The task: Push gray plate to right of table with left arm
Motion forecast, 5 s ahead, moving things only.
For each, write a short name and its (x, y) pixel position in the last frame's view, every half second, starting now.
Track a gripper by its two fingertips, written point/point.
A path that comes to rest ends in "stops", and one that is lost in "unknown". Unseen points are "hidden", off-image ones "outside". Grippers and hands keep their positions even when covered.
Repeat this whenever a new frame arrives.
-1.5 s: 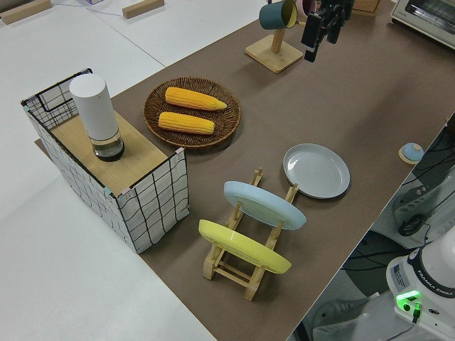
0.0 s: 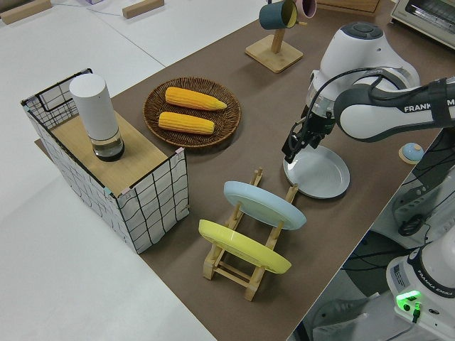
gray plate: (317, 171) (317, 171) (318, 171) (318, 170) (318, 170) (318, 169) (318, 168) (319, 160) (322, 145) (327, 130) (340, 118)
black robot gripper: (289, 161)/(314, 146) (287, 167)/(310, 152) (285, 172)/(306, 157) (283, 178)/(302, 163) (285, 177)/(297, 167) (286, 176)/(293, 171) (287, 175)/(291, 172) (292, 169)/(296, 166) (300, 159)/(304, 155) (310, 148)/(313, 144) (327, 136)/(329, 132)

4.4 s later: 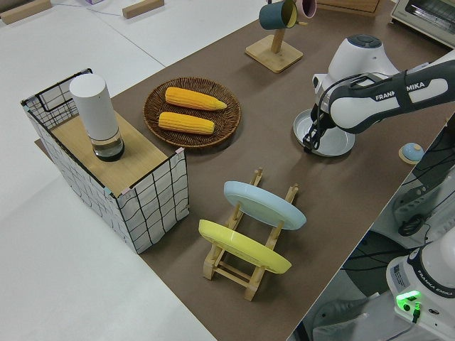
gray plate: (324, 133) (337, 120) (350, 107) (362, 95) (371, 86) (373, 84) stops
black robot gripper: (307, 151)/(310, 146) (323, 138)/(326, 134) (340, 126)/(342, 122) (355, 113)/(357, 109) (365, 105)/(367, 99) (367, 103)/(371, 93) (368, 102)/(374, 87) (356, 87)/(367, 73) (344, 72)/(360, 59) (326, 56)/(347, 41) (319, 36)/(343, 19)

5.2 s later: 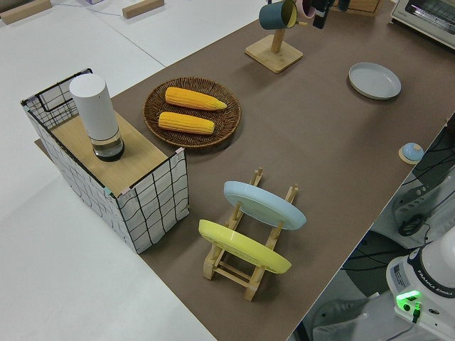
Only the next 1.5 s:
black robot gripper: (318, 27)/(343, 10) (312, 29)/(336, 12) (306, 32)/(330, 15) (301, 33)/(325, 16)

